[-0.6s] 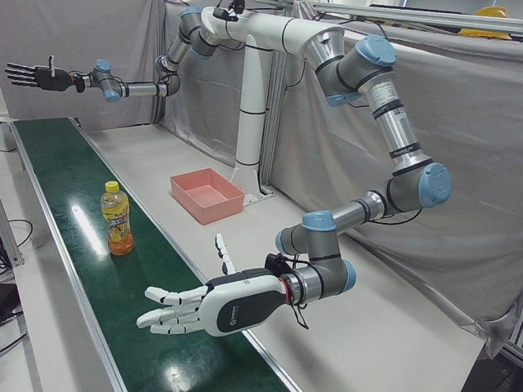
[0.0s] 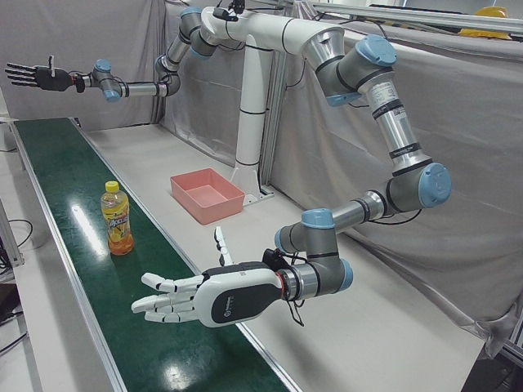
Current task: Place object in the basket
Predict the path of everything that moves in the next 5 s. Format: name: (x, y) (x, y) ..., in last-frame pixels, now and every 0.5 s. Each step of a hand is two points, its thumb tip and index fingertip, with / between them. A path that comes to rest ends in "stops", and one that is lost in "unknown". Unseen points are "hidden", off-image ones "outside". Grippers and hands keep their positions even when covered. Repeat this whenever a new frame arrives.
orange drink bottle with yellow cap: (117, 220) (117, 220) (117, 220) (117, 220) (117, 220) (117, 220) (117, 220) (116, 219) (116, 211) (117, 203) (125, 184)
right robot hand: (218, 229)/(143, 278) (206, 219)/(131, 260) (192, 212)/(117, 247) (176, 207)/(100, 239) (163, 203)/(89, 232) (153, 199)/(84, 227) (144, 194)/(79, 221) (140, 190)/(77, 216) (135, 188)/(81, 209) (131, 186)/(85, 202) (136, 172)/(97, 184)

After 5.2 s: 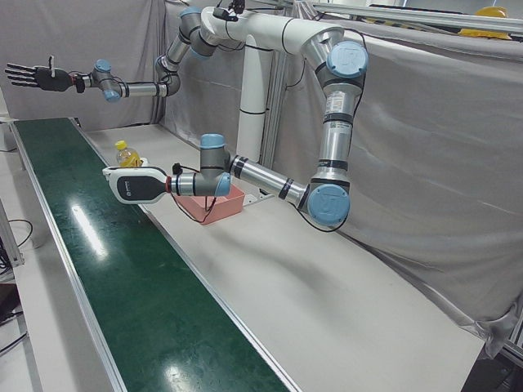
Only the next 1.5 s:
orange drink bottle with yellow cap: (132, 170) (160, 161) (177, 161) (190, 164)
right robot hand: (142, 159)/(107, 170) (168, 151)/(140, 160) (184, 153)/(158, 161) (196, 157)/(172, 165)

